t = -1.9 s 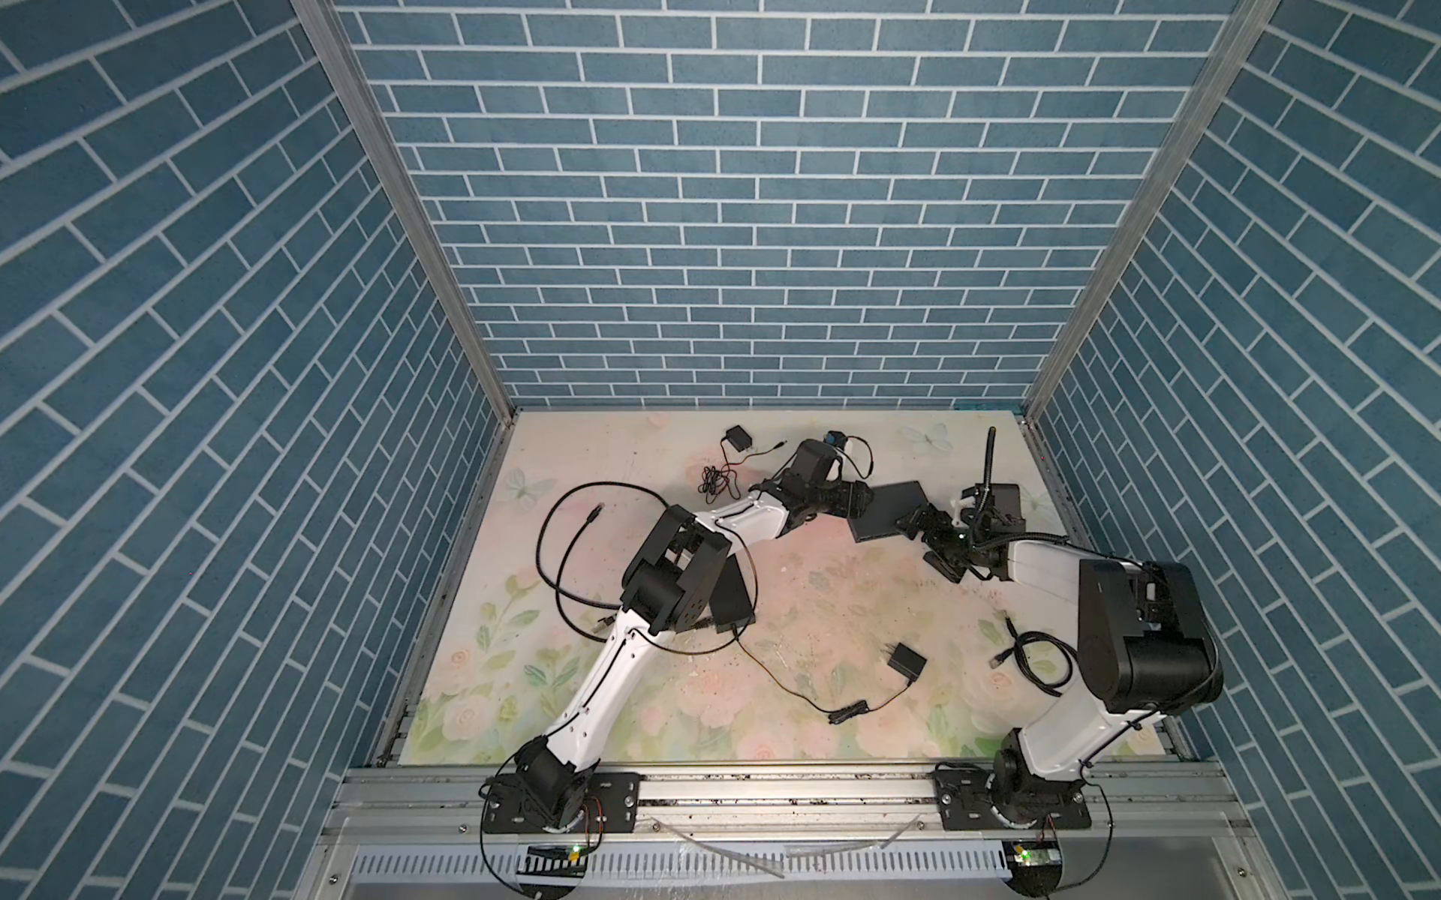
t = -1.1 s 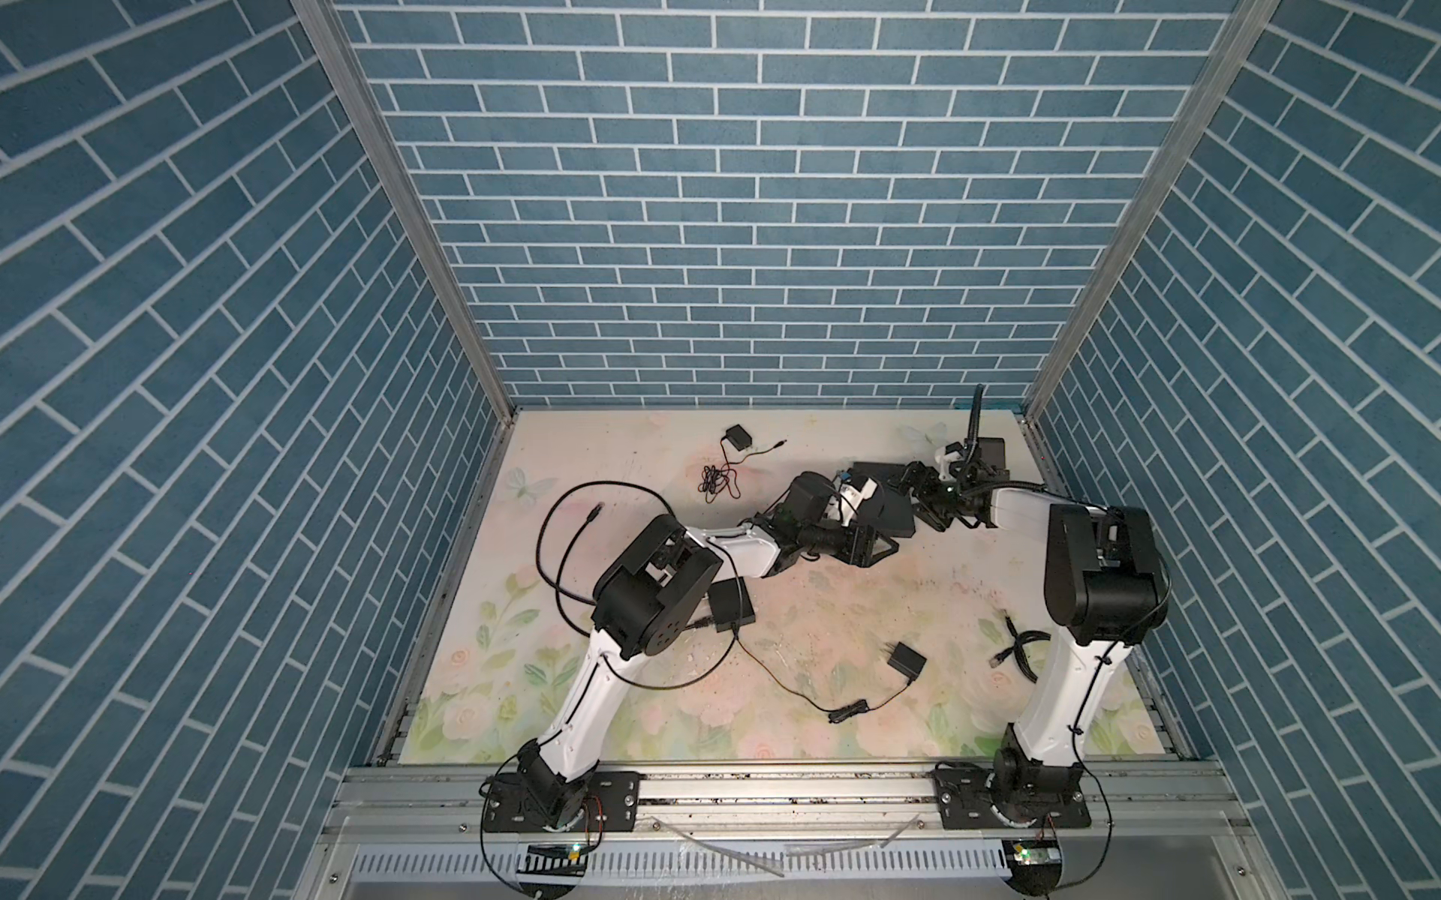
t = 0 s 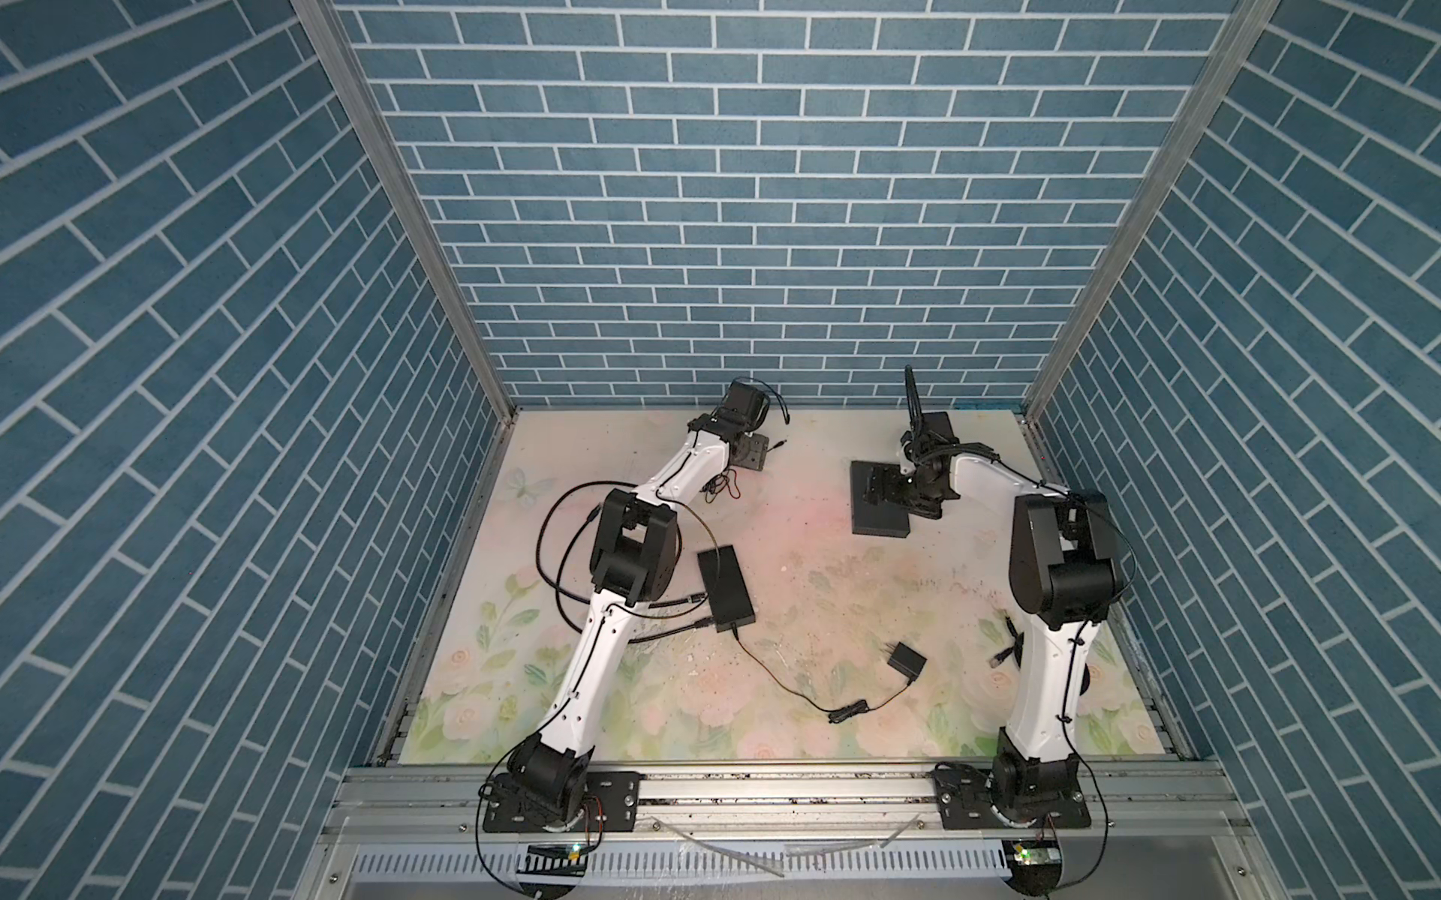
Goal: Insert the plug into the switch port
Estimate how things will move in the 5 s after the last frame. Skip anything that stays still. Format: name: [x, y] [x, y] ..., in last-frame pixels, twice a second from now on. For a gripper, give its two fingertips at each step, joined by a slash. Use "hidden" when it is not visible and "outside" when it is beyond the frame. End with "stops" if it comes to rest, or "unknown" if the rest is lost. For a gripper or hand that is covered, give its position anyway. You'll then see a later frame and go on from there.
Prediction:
black power adapter with bundled cord: [732, 461] [736, 472] [723, 515] [727, 519] [729, 518] [732, 517] [734, 515] stops
robot's left gripper: [724, 447]/[755, 454] [737, 470]/[739, 471] [726, 524]/[729, 526] [733, 504]/[753, 515] [764, 496]/[782, 506] [762, 503]/[778, 513] [770, 497]/[785, 509] [764, 516]/[772, 525] [773, 525]/[774, 525] [796, 518]/[797, 519] [814, 528]/[814, 529]

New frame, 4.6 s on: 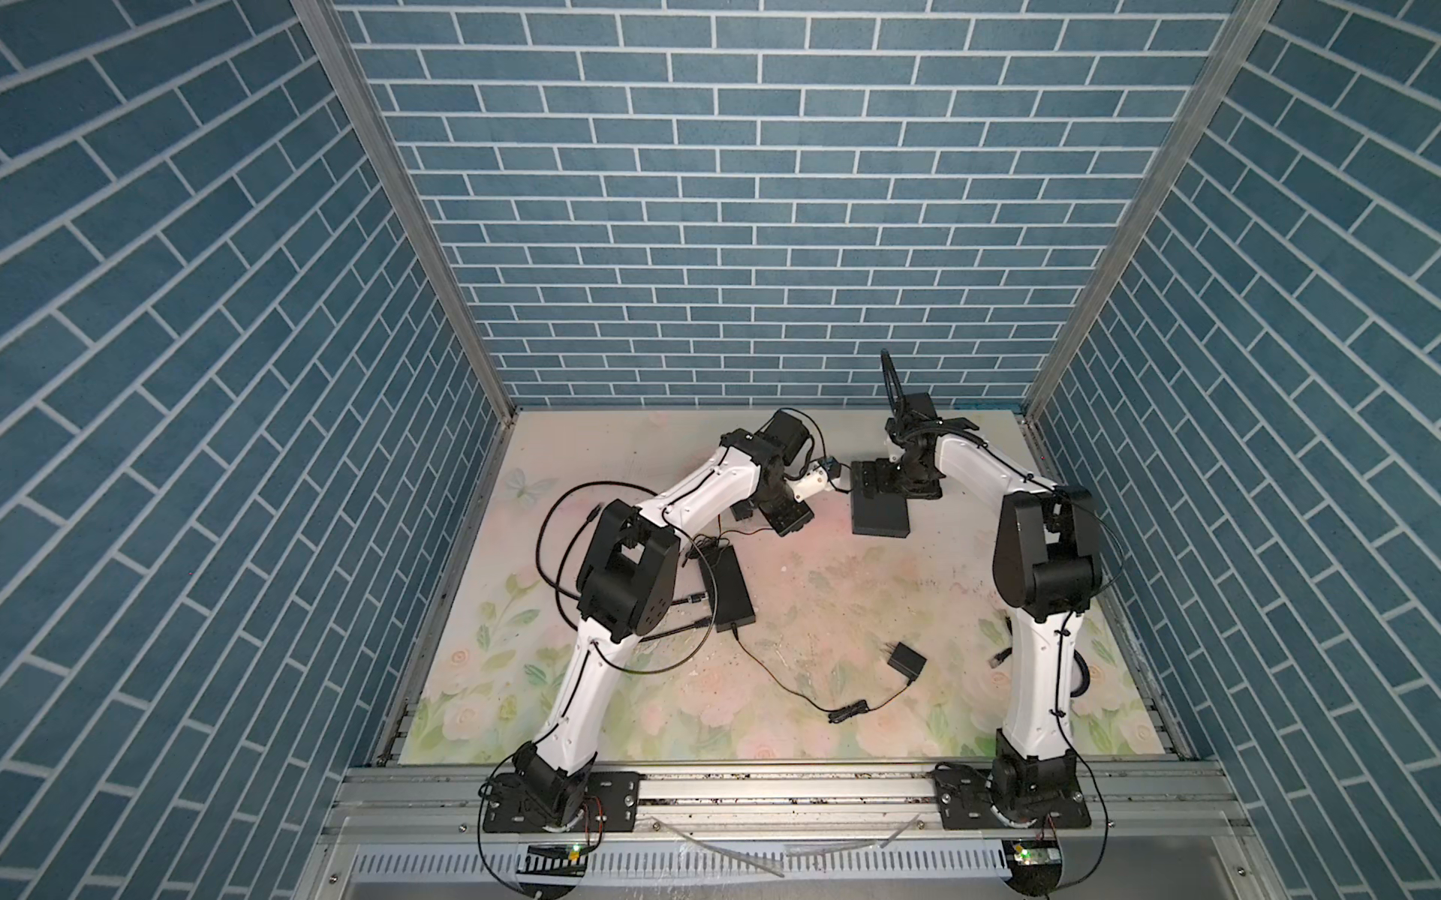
flat dark grey network switch: [880, 500] [880, 500] [880, 500] [884, 501] [881, 503] [872, 506] [866, 507] [860, 508] [857, 509] [853, 516] [851, 522]
robot's left gripper: [797, 526]/[798, 527] [817, 529]/[818, 530] [838, 526]/[839, 526] [845, 535]/[846, 536] [845, 543]/[845, 544] [836, 540]/[836, 540] [831, 539]/[832, 540] [822, 538]/[823, 540] [820, 540]/[820, 541] [818, 548]/[818, 549] [820, 556]/[820, 557]
robot's right gripper: [863, 494]/[909, 494] [851, 503]/[895, 497] [873, 495]/[917, 497] [862, 490]/[899, 498] [865, 503]/[898, 509] [860, 510]/[891, 513] [859, 517]/[888, 519] [854, 519]/[883, 520] [851, 520]/[880, 521] [849, 526]/[876, 528] [847, 530]/[871, 530]

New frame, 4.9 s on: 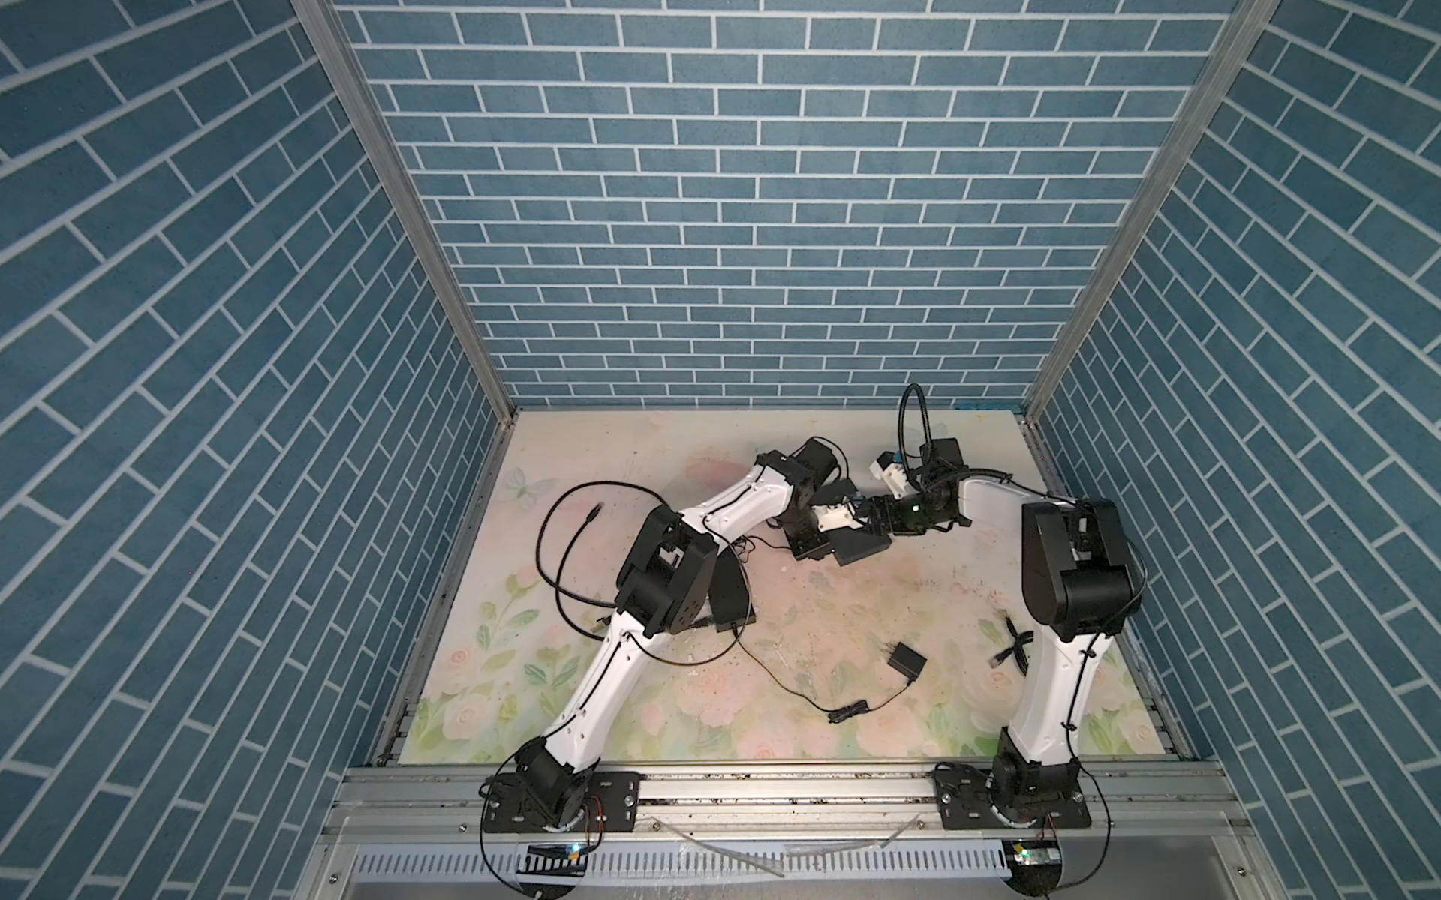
robot's left gripper: [820, 556]/[821, 557] [815, 552]/[816, 553] [813, 549]/[814, 550] [813, 553]/[814, 554] [815, 537]/[820, 548] [803, 484]/[823, 501] [800, 500]/[825, 501] [812, 482]/[835, 482] [788, 476]/[813, 485] [804, 527]/[830, 543] [809, 516]/[834, 530]
robot's right gripper: [847, 529]/[871, 530] [849, 536]/[871, 537] [851, 543]/[872, 543] [848, 544]/[869, 543] [853, 537]/[876, 543] [875, 520]/[903, 534] [851, 526]/[877, 538] [815, 533]/[838, 545] [910, 533]/[944, 552] [985, 618]/[1024, 648] [949, 600]/[977, 621]

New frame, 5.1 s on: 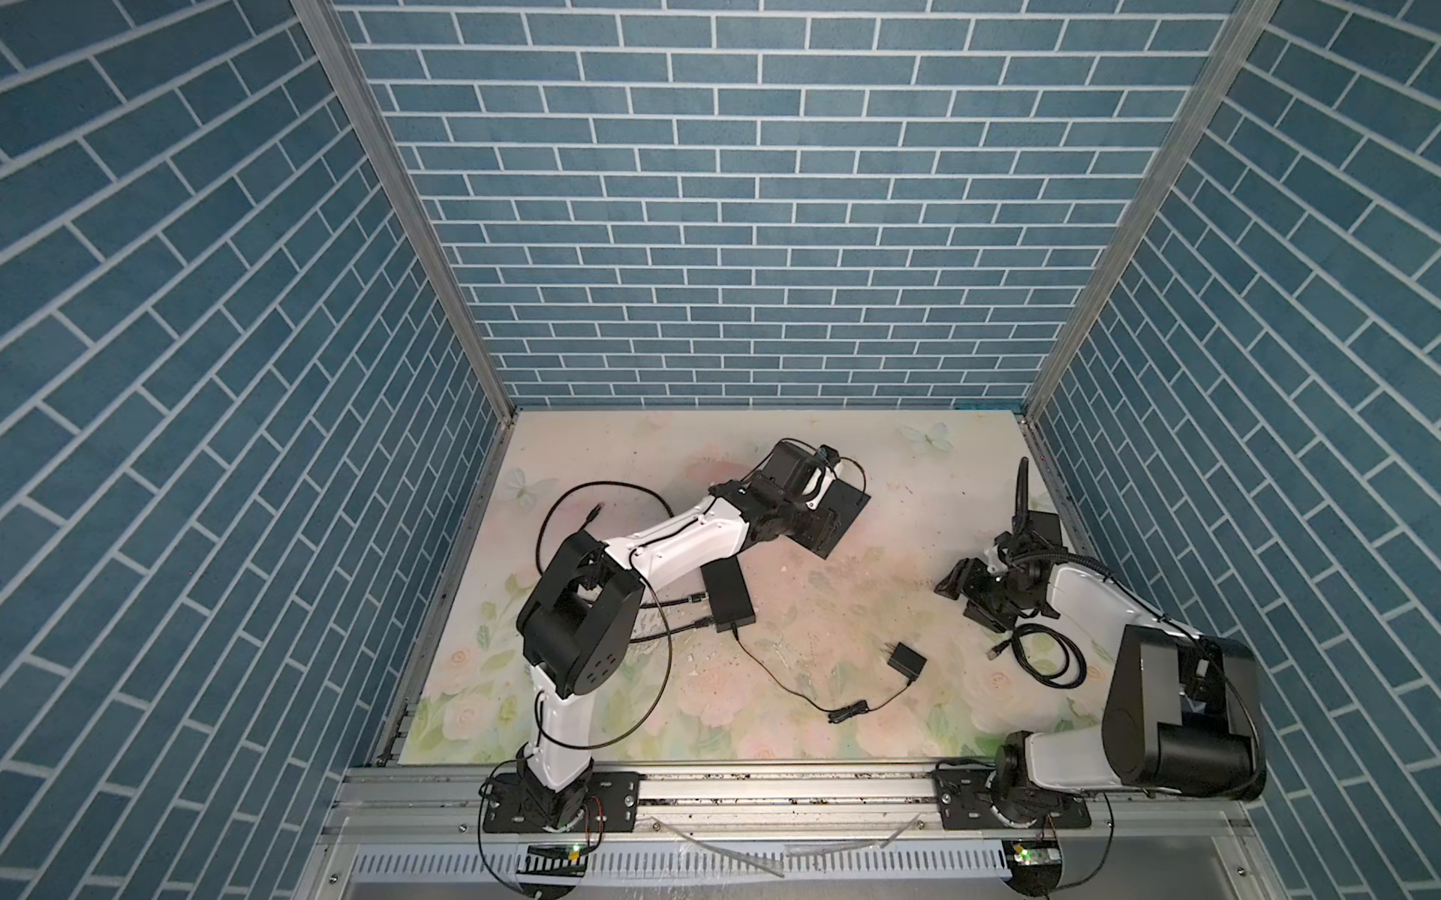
coiled black ethernet cable: [1040, 650] [1040, 650] [1024, 642] [983, 624] [959, 614] [955, 611] [933, 592] [911, 574] [889, 561] [867, 558] [865, 560]
robot's left gripper: [811, 512]/[836, 527] [810, 514]/[835, 529] [807, 515]/[833, 530] [808, 514]/[832, 529] [807, 516]/[831, 531] [804, 521]/[828, 536] [805, 514]/[829, 529] [808, 525]/[832, 540] [825, 512]/[842, 531] [824, 488]/[841, 502] [844, 498]/[855, 512]
robot's right gripper: [938, 590]/[964, 611] [993, 602]/[1026, 623] [979, 618]/[1014, 642] [932, 591]/[950, 602] [927, 568]/[948, 570] [922, 574]/[937, 569] [926, 598]/[933, 595] [915, 563]/[918, 562] [871, 542]/[873, 541] [860, 541]/[861, 539] [856, 544]/[857, 542]

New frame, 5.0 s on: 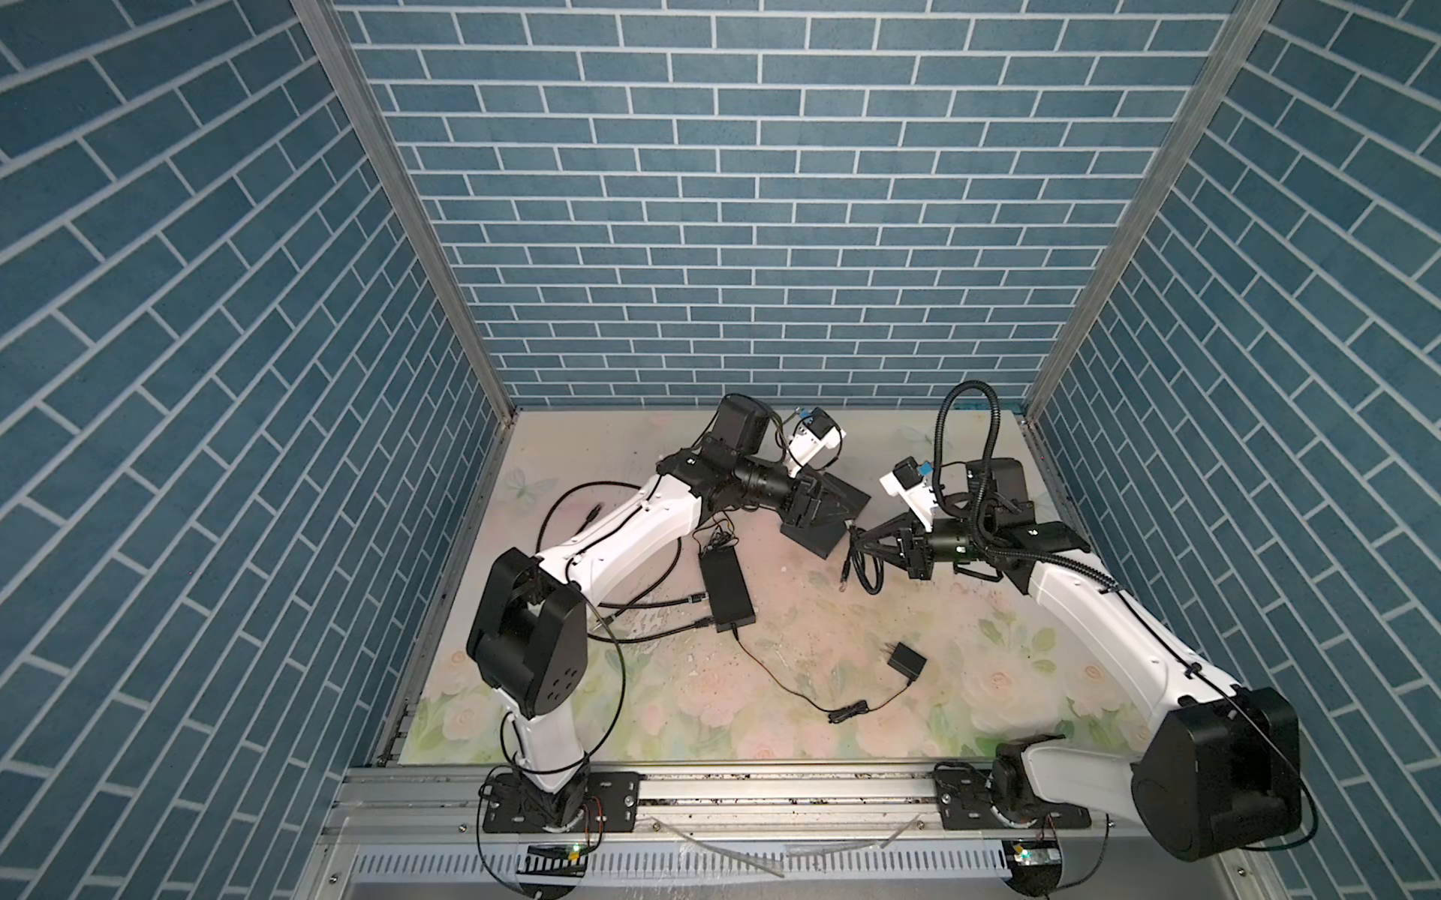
robot's left gripper: [844, 498]/[855, 512] [843, 515]/[845, 530] [843, 527]/[844, 540] [845, 531]/[845, 536] [849, 532]/[849, 534] [843, 514]/[845, 515] [845, 517]/[847, 517] [847, 517]/[849, 518] [849, 513]/[851, 513] [849, 514]/[852, 513] [805, 496]/[823, 497]
robot's right gripper: [856, 544]/[857, 542] [852, 553]/[853, 551] [852, 556]/[852, 554] [850, 557]/[850, 556] [851, 556]/[852, 555] [873, 547]/[887, 538] [854, 534]/[868, 525] [849, 535]/[857, 529] [849, 530]/[857, 524] [849, 525]/[852, 522] [859, 542]/[863, 539]

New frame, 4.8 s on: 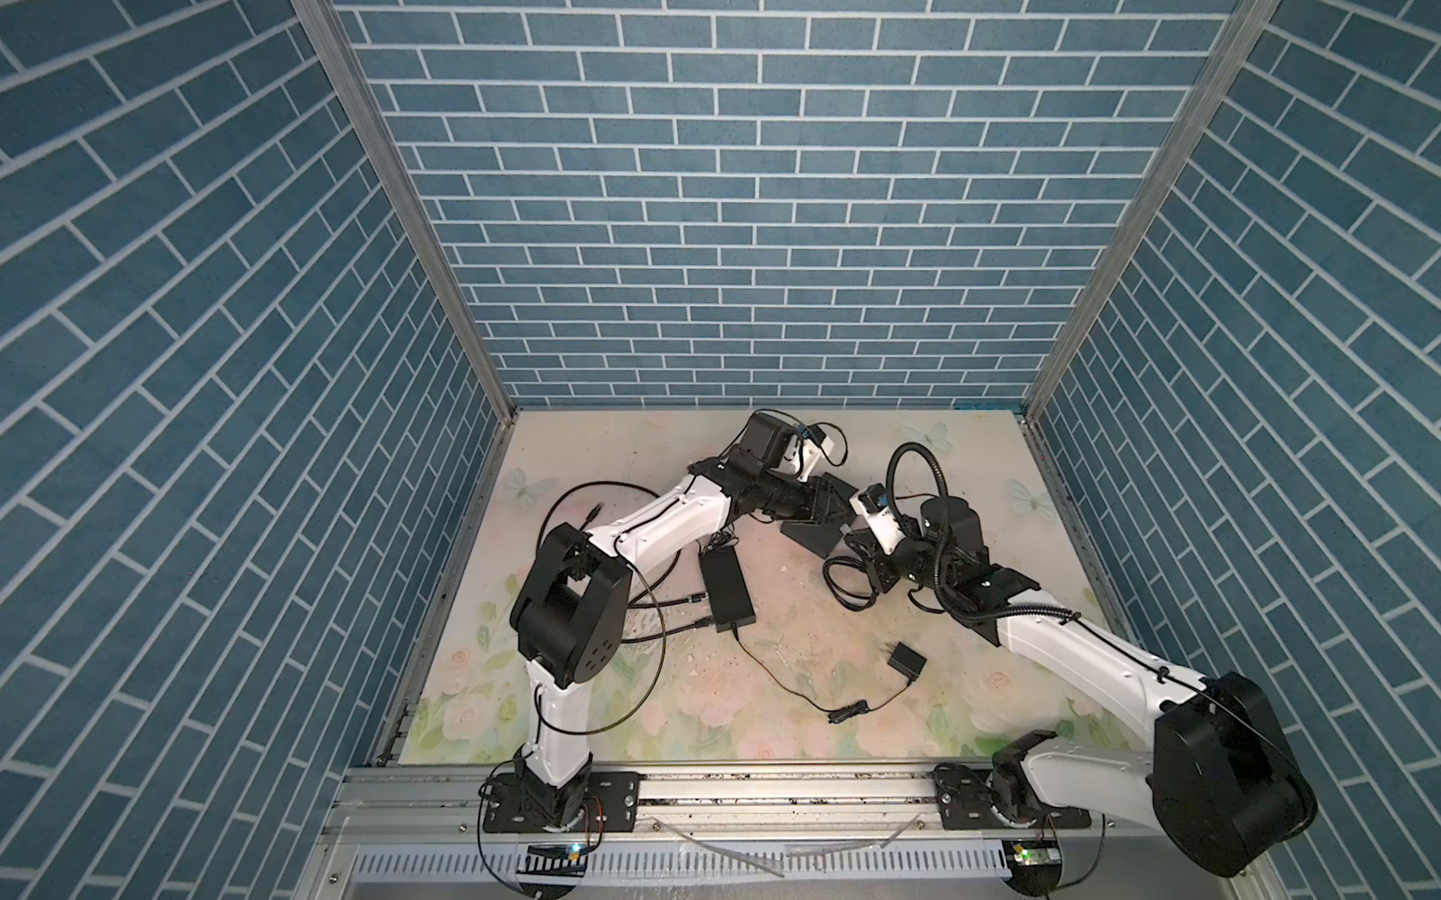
coiled black ethernet cable: [851, 576] [889, 601] [913, 616] [882, 591] [874, 576] [877, 570] [869, 565] [856, 569] [848, 568] stops
robot's left gripper: [835, 511]/[850, 511] [782, 486]/[801, 488] [779, 497]/[799, 498] [798, 486]/[818, 488] [804, 494]/[823, 495] [799, 505]/[819, 506] [799, 503]/[818, 505] [799, 495]/[816, 498] stops
robot's right gripper: [849, 538]/[852, 535] [894, 531]/[897, 529] [882, 576]/[884, 573] [853, 556]/[855, 553] [851, 545]/[852, 542] [853, 536]/[855, 533] [850, 531]/[852, 528] [836, 533]/[839, 531] [833, 536]/[836, 533] [830, 528]/[833, 526] [829, 524]/[832, 523]

